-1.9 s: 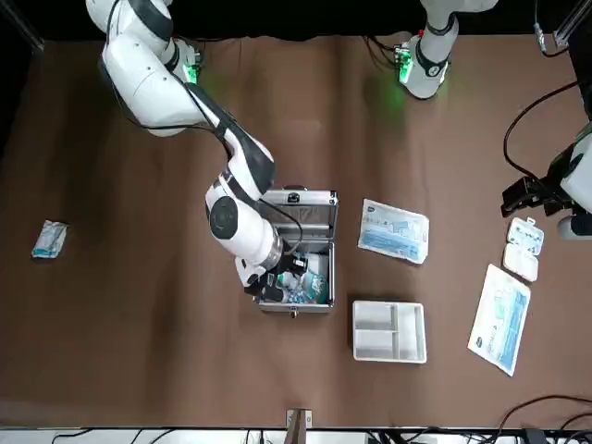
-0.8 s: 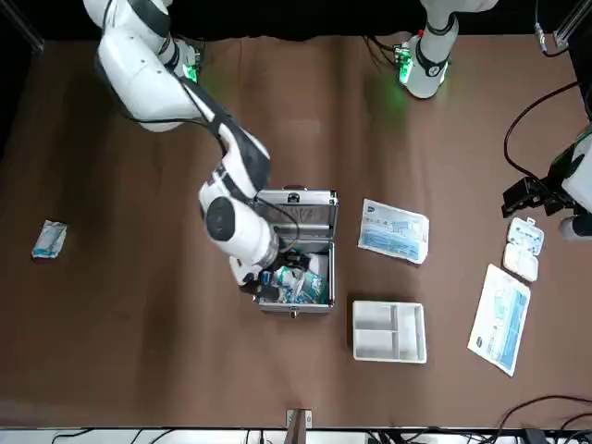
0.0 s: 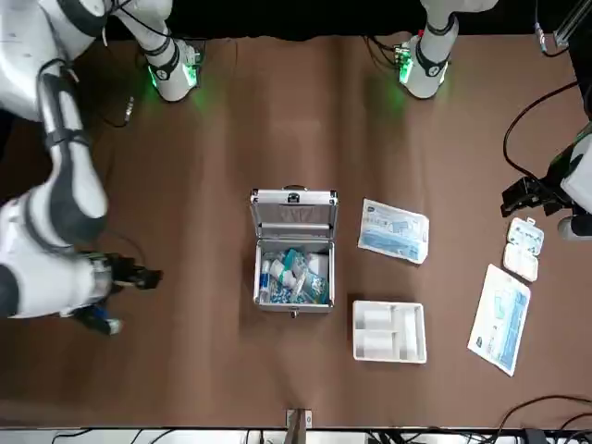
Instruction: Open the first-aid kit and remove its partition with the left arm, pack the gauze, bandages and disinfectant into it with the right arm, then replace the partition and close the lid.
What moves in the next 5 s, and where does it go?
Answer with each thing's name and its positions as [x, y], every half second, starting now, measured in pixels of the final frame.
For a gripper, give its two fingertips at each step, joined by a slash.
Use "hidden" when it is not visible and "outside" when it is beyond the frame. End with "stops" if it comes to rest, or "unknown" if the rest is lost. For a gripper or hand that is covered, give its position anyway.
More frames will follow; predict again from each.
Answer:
small blue-white gauze packet: hidden hidden [50, 240] [50, 240] [50, 240] [54, 239] [69, 241] [113, 248] [160, 256] [225, 272] [270, 277]
left gripper: [154, 287]/[162, 273] [98, 276]/[104, 261] [66, 273]/[70, 259] [64, 263]/[68, 250] [62, 255]/[66, 242] [62, 251]/[64, 243] [76, 251]/[79, 243] [118, 255]/[120, 246] [164, 260]/[166, 250] [235, 275]/[239, 267] [271, 285]/[276, 277]

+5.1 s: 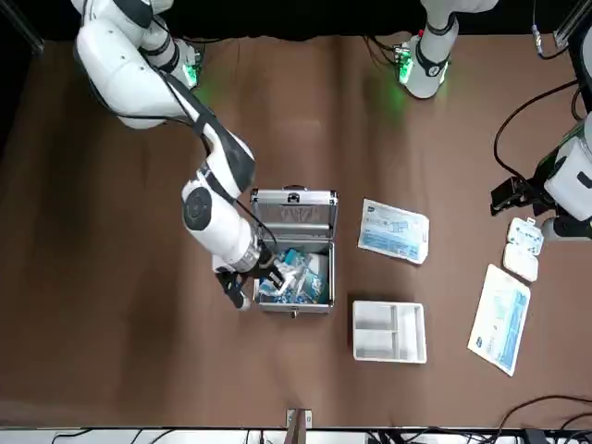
small blue-white gauze packet: [280, 277] [298, 281] [300, 280] [298, 276] stops
left gripper: [278, 287]/[284, 279] [298, 285]/[304, 279] [301, 287]/[306, 281] [300, 299]/[308, 294] [290, 307]/[299, 301] [257, 297]/[267, 287] [194, 285]/[203, 270] [149, 272]/[157, 258] [128, 255]/[134, 245] [108, 240]/[111, 231] [90, 213]/[92, 204]
right gripper: [493, 216]/[490, 206] [490, 217]/[487, 208] [488, 218]/[485, 209] [475, 227]/[472, 217] [447, 254]/[444, 245] [415, 285]/[411, 277] [390, 298]/[385, 290] [391, 309]/[383, 301] [392, 313]/[383, 307] [393, 316]/[383, 313] [392, 317]/[387, 315]

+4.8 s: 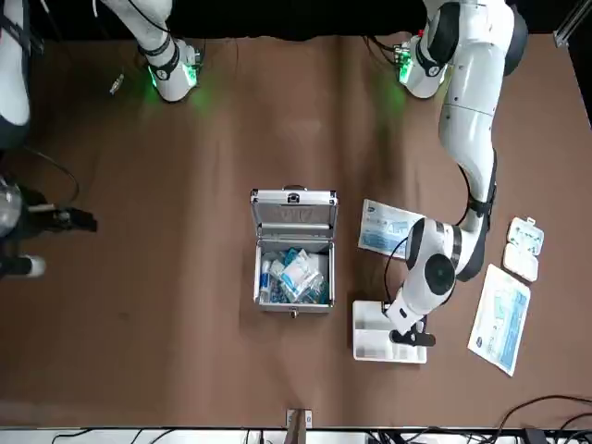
white partition tray: [389, 331] [390, 337] [393, 328] [396, 313] [371, 297] [346, 282] [329, 274] [315, 271] [301, 267] [297, 268] [295, 269]
left gripper: [94, 231]/[96, 221] [83, 187]/[85, 177] [76, 164]/[79, 155] [72, 154]/[75, 143] [72, 154]/[75, 144] [72, 155]/[75, 145] [73, 155]/[76, 145] [74, 155]/[77, 145] stops
right gripper: [391, 315]/[387, 314] [392, 318]/[387, 316] [396, 308]/[391, 306] [400, 292]/[395, 290] [376, 276]/[371, 274] [351, 260]/[347, 258] [334, 253]/[330, 251] [321, 250]/[316, 248] [308, 248]/[303, 246] [303, 249]/[299, 247] [302, 251]/[298, 249]

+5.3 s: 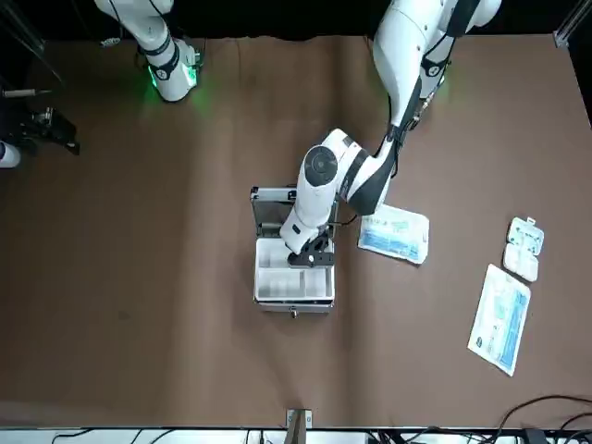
right gripper: [302, 252]/[298, 250] [302, 252]/[298, 251] [302, 255]/[297, 253] [301, 257]/[296, 255] [302, 257]/[294, 255] [303, 259]/[291, 257] [305, 261]/[293, 258] [308, 262]/[296, 258] [324, 222]/[312, 216] [320, 197]/[308, 191] [316, 209]/[304, 203]

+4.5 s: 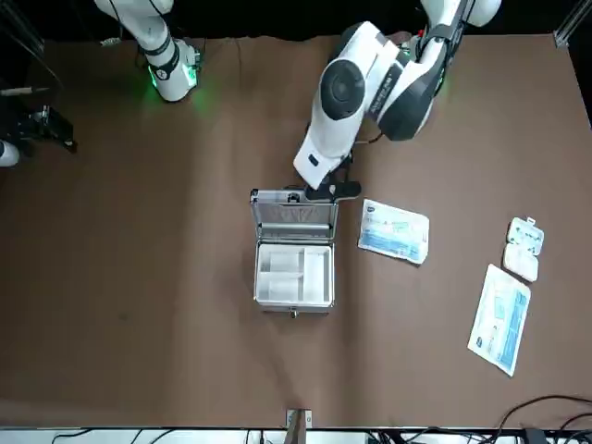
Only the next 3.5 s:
silver first-aid case with hinged lid: [294, 251] [294, 259] [294, 267] [294, 275] stops
right gripper: [320, 195]/[308, 190] [315, 210]/[304, 204] [311, 225]/[299, 217] [310, 237]/[299, 229] [362, 216]/[355, 207] [415, 195]/[411, 186] [476, 182]/[473, 173] [494, 186]/[491, 177]

